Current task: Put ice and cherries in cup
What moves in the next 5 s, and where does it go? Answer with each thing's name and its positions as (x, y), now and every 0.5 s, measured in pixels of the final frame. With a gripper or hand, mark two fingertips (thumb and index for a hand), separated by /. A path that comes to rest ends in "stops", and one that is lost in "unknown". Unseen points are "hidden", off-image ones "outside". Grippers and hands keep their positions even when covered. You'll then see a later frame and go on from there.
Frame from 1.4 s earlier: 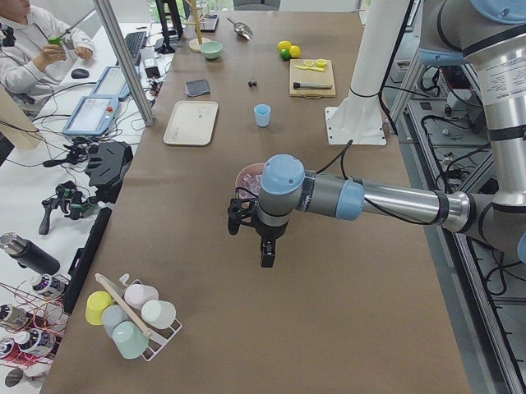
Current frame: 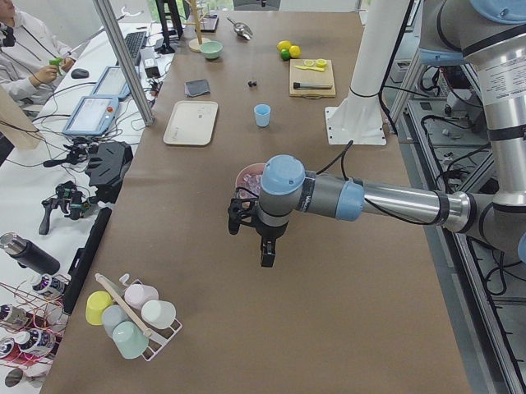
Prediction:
hand on the left: (56, 67)/(58, 72) (65, 68)/(68, 72) (74, 70)/(78, 72) (82, 72)/(89, 71) stops
hand on the right: (62, 64)/(64, 70) (67, 61)/(71, 65) (72, 58)/(77, 60) (77, 54)/(84, 55) (77, 54)/(85, 54) (77, 54)/(85, 54) (77, 54)/(85, 54) (82, 53)/(90, 53) (99, 47)/(108, 47) (117, 41)/(126, 41) (130, 37)/(140, 37)
robot's left gripper: (264, 263)/(265, 234) (265, 265)/(266, 236) (265, 260)/(267, 232) (266, 260)/(268, 231) (263, 253)/(266, 225) (256, 232)/(262, 206) (253, 217)/(263, 194) (249, 198)/(261, 180) (247, 181)/(261, 171) (251, 172)/(263, 165) (252, 173)/(264, 166)

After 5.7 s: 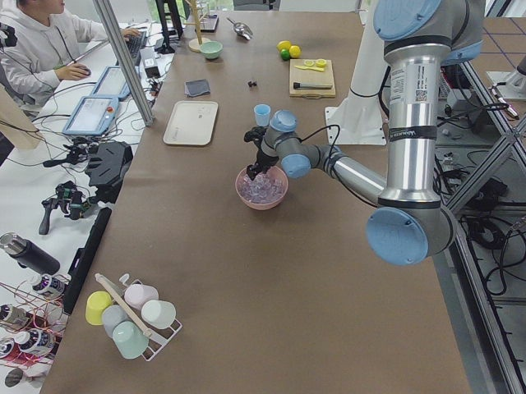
clear ice cube: (260, 179) (260, 179) (260, 178) (261, 177) (262, 175) (262, 145) (262, 109) (261, 102) (261, 99) hidden hidden
hand on the right: (130, 36)/(140, 34) outside outside outside (85, 56)/(89, 60) stops
robot's left gripper: (252, 179)/(263, 173) (252, 181)/(263, 175) (254, 181)/(263, 176) (257, 180)/(264, 176) (259, 176)/(263, 174) (259, 154)/(263, 151) (260, 111)/(263, 108) (260, 97)/(262, 94) (260, 99)/(261, 96) (263, 105)/(265, 101) (262, 106)/(268, 95)

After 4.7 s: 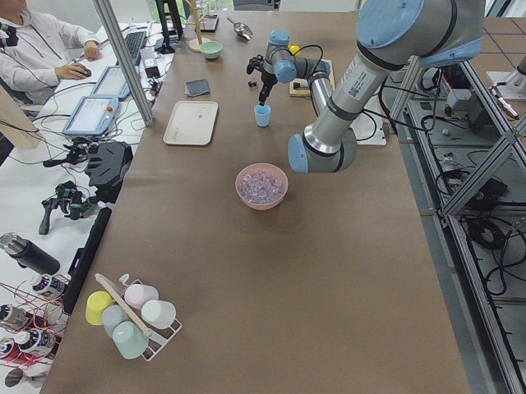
robot's left gripper: (262, 105)/(266, 99) (262, 110)/(269, 99) (269, 131)/(276, 119) (274, 158)/(279, 144) (275, 176)/(278, 162) (273, 190)/(277, 177) (274, 195)/(279, 184) (273, 198)/(279, 189) (273, 203)/(280, 195) (272, 200)/(279, 192) (268, 200)/(276, 193)

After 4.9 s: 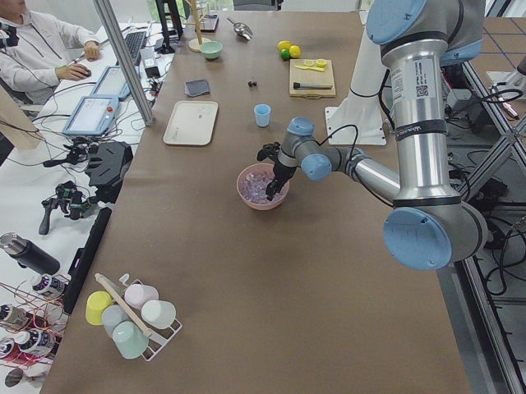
clear ice cube: (271, 199) (272, 199) (272, 199) (273, 199) (273, 184) (272, 161) (268, 135) (262, 108) hidden hidden hidden
hand on the left: (81, 69)/(88, 71) (81, 69)/(88, 71) (72, 72)/(78, 75) (61, 75)/(66, 80) stops
robot's left gripper: (269, 200)/(277, 192) (267, 203)/(275, 196) (268, 203)/(275, 198) (270, 202)/(274, 199) (271, 193)/(274, 191) (270, 163)/(273, 161) (264, 129)/(267, 127) (262, 108)/(263, 106) (262, 105)/(263, 102) (262, 105)/(264, 100) (262, 111)/(266, 103)

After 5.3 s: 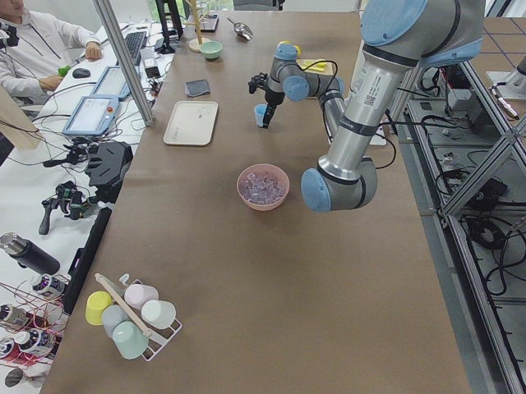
clear ice cube: (256, 194) (256, 194) (256, 194) (256, 194) (256, 194) (256, 194) (256, 194) (256, 194) (254, 174) (253, 154) (254, 131)
robot's left gripper: (265, 127)/(269, 117) (276, 159)/(277, 147) (276, 188)/(274, 173) (266, 193)/(265, 177) (258, 197)/(257, 181) (256, 197)/(255, 182) (256, 197)/(256, 182) (256, 196)/(256, 186) (255, 193)/(255, 188) (258, 168)/(257, 163) (259, 122)/(258, 117)

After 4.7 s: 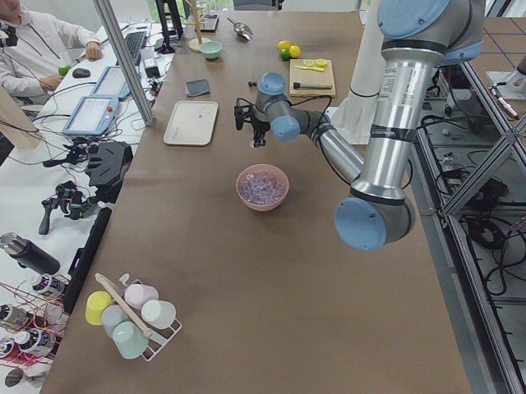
clear ice cube: (252, 144) (255, 118) (256, 101) hidden hidden hidden hidden hidden hidden hidden hidden
robot's left gripper: (256, 142)/(256, 137) (261, 111)/(260, 107) (260, 103)/(259, 99) (261, 105)/(259, 97) (264, 106)/(260, 91) (266, 106)/(262, 90) (266, 107)/(262, 91) (267, 107)/(263, 91) (266, 108)/(262, 92) (267, 109)/(263, 94) (260, 128)/(259, 111)
robot's right gripper: (281, 11)/(275, 8) (270, 11)/(265, 8) (262, 19)/(257, 15) (258, 40)/(254, 35) (258, 68)/(253, 60) (257, 77)/(254, 71) (255, 83)/(254, 77) (256, 82)/(256, 80) (255, 78)/(255, 78) (251, 78)/(251, 78) (254, 84)/(254, 84)

